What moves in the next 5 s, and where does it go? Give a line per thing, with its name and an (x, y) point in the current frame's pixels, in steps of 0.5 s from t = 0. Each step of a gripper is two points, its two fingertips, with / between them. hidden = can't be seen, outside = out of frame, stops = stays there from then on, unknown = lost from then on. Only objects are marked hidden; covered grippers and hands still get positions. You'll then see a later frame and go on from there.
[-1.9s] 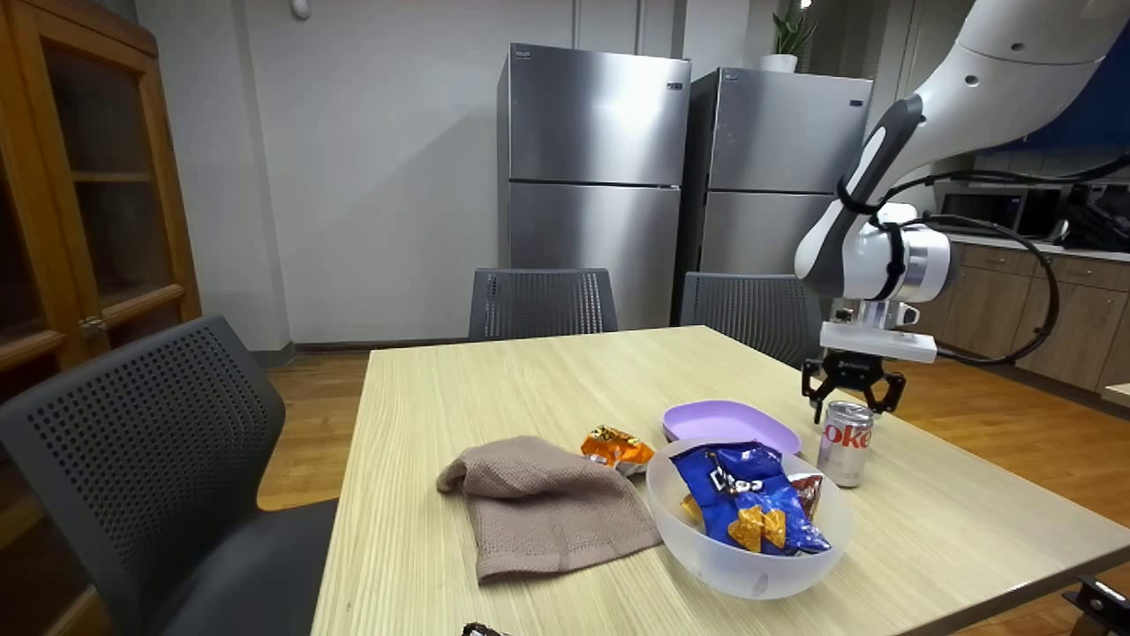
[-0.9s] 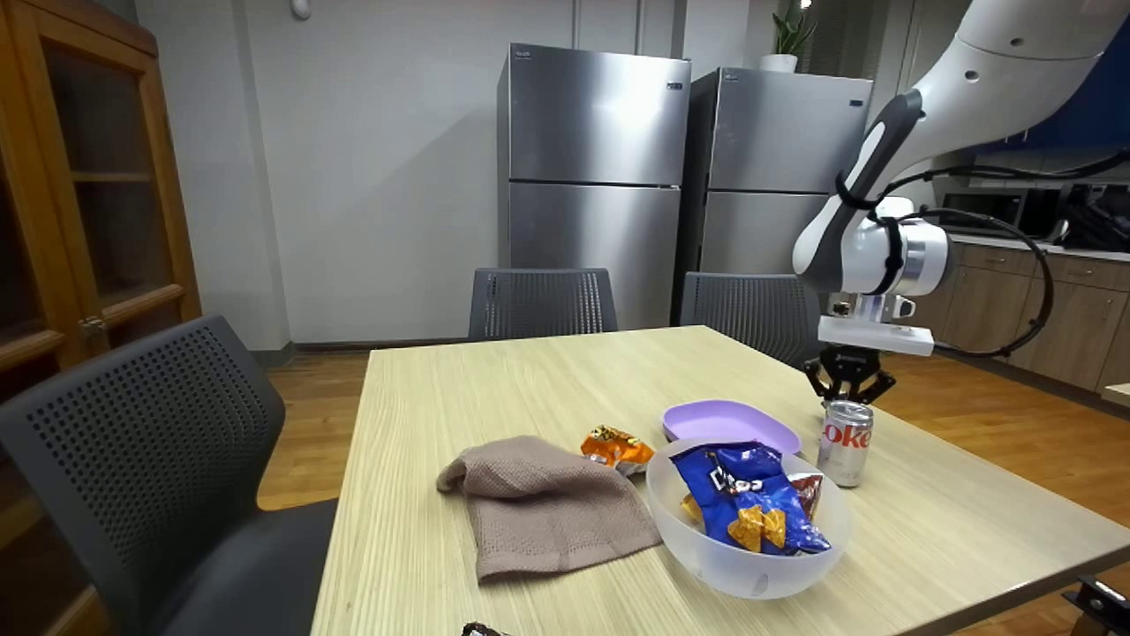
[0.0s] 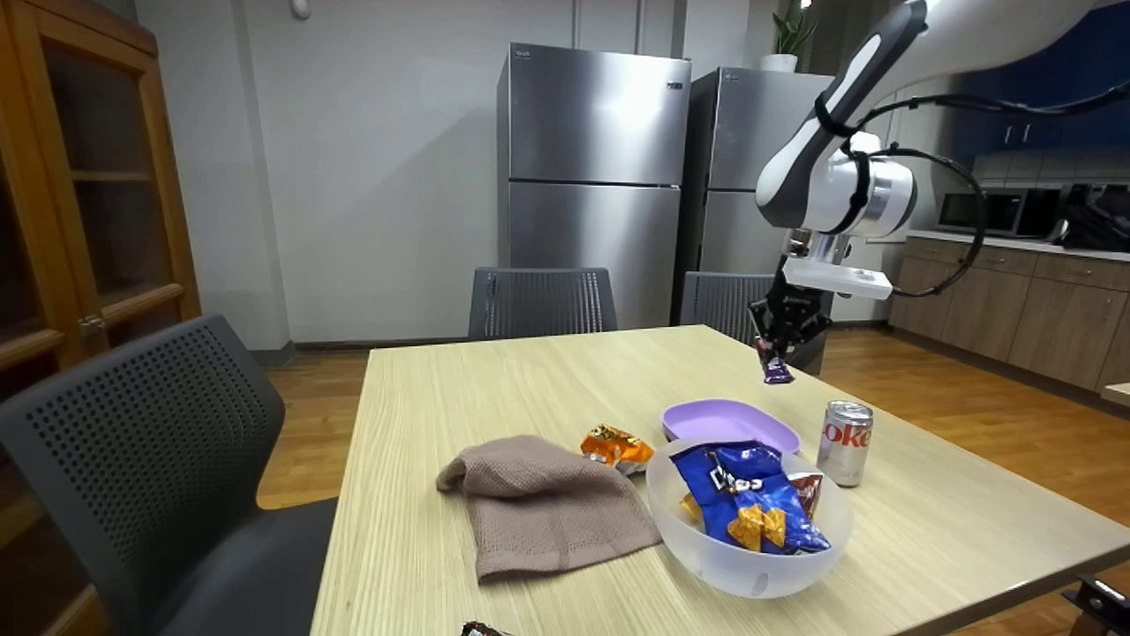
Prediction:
purple candy bar: (772, 360) (747, 370) (755, 390) (760, 413) (757, 426) stops
gripper: (777, 364)/(771, 363) (749, 373)/(743, 373) (757, 393)/(752, 393) (765, 408)/(760, 409) (775, 406)/(754, 408) (786, 389)/(750, 392) (785, 390)/(750, 393) (747, 360)/(717, 366) (704, 348)/(681, 357) (667, 353)/(652, 366) (645, 368)/(636, 385)

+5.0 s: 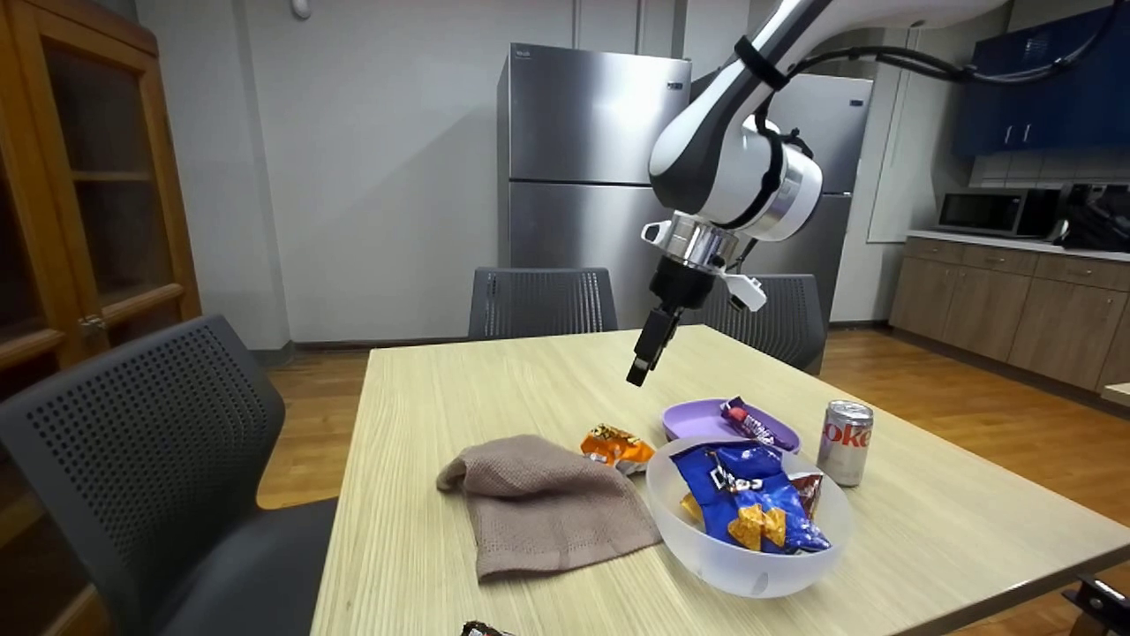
orange snack bag: (618, 450) (618, 450) (618, 450) (619, 450) (622, 446) (615, 423) (608, 401) (606, 379) (632, 368) (657, 372) (673, 386)
gripper: (645, 368)/(636, 385) (632, 390)/(626, 411) (624, 404)/(618, 432) (626, 414)/(620, 441) (622, 427)/(620, 437) (622, 431)/(622, 431) (611, 399)/(611, 399) (608, 363)/(608, 364) (636, 352)/(636, 352) (663, 355)/(663, 355) (680, 366)/(680, 366)

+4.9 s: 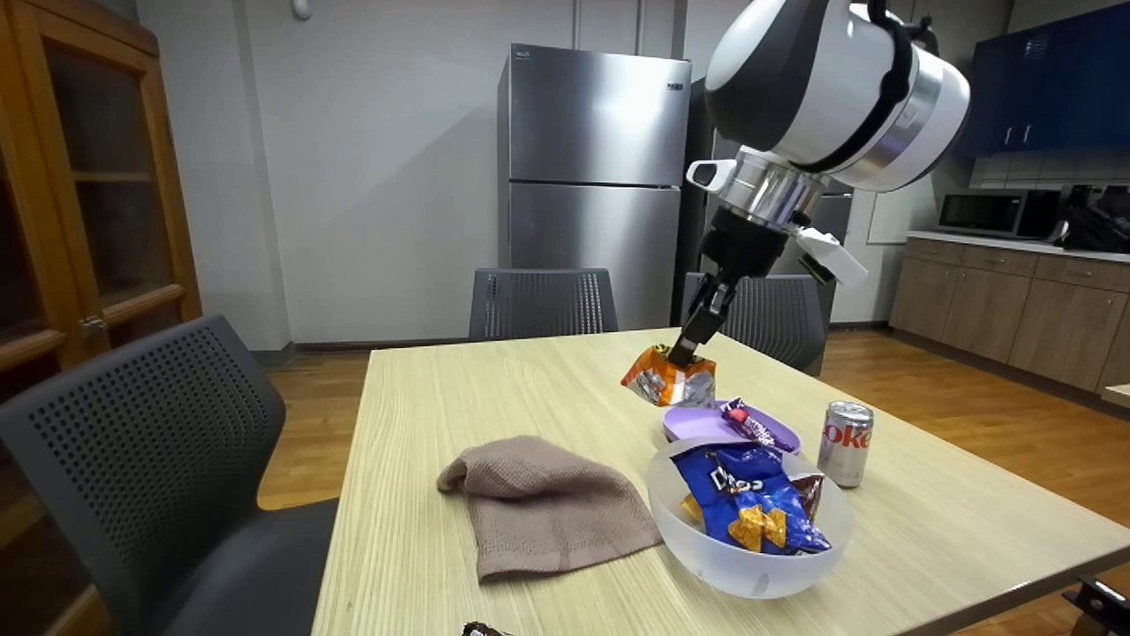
orange snack bag: (671, 378) (679, 409) (692, 439) (701, 457) stops
gripper: (676, 361)/(676, 361) (688, 386)/(688, 387) (698, 419)/(698, 419) (710, 443)/(710, 444) (703, 441)/(713, 454) (688, 389)/(713, 426) (682, 339)/(703, 376) (665, 335)/(677, 368) (666, 335)/(677, 369) (638, 346)/(653, 384) (605, 371)/(627, 416)

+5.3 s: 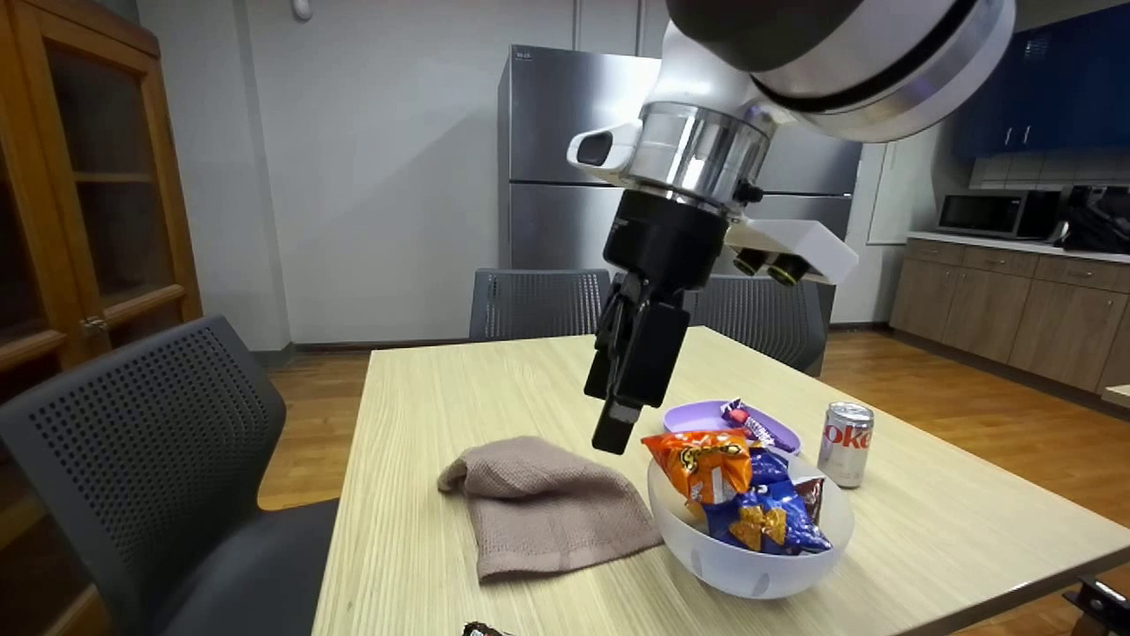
gripper: (592, 395)/(609, 446) (573, 443)/(579, 506) (558, 489)/(551, 567) (542, 511)/(528, 594) (541, 513)/(527, 596) (547, 547)/outside (545, 573)/outside (530, 603)/outside (524, 610)/outside (524, 634)/outside outside

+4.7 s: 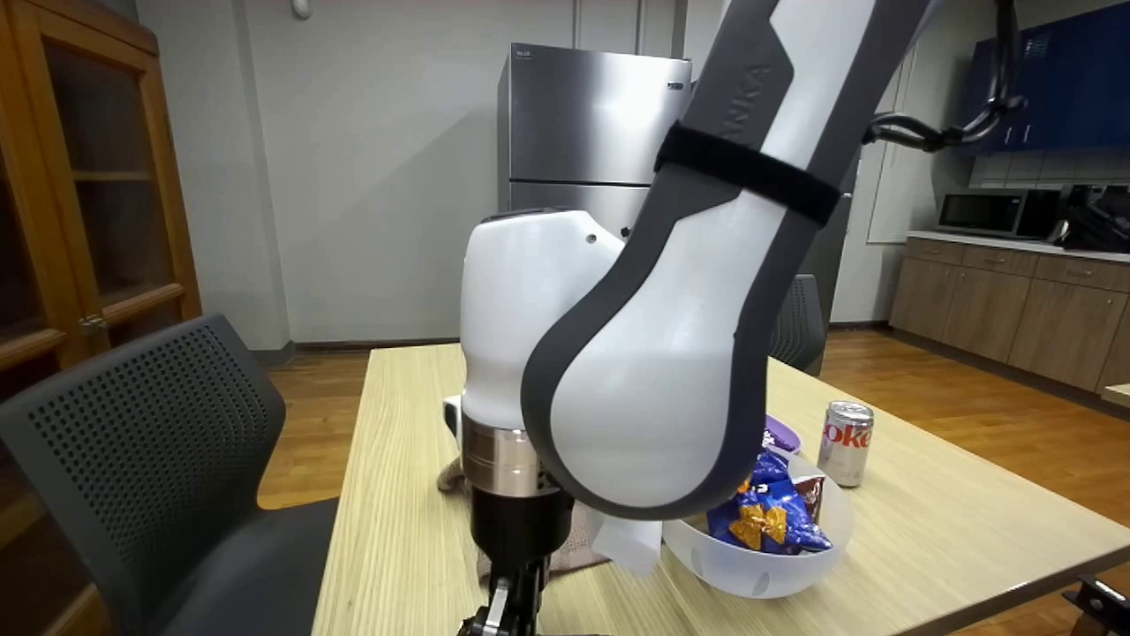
brown Snickers bar: hidden (507, 628) (514, 530) (556, 459) (597, 393) (651, 373) (696, 365) (711, 382) (719, 397) (715, 409) (713, 418)
gripper: outside outside (495, 525)/(489, 535) (539, 442)/(533, 449) (582, 390)/(576, 395) (641, 364)/(636, 367) (688, 362)/(684, 365) (707, 381)/(702, 383) (711, 396)/(705, 398) (707, 406)/(701, 407) (710, 398)/(691, 403)

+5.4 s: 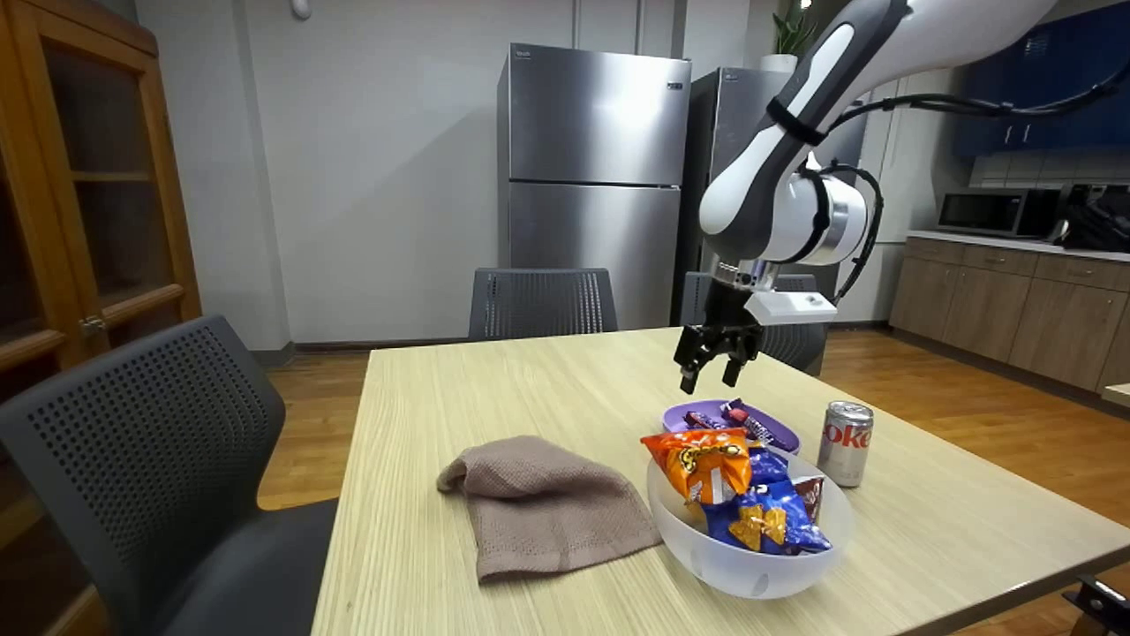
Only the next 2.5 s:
gripper: (725, 384)/(689, 393) (753, 385)/(715, 396) (783, 373)/(744, 387) (798, 353)/(761, 368) (810, 348)/(773, 362) (810, 349)/(774, 363)

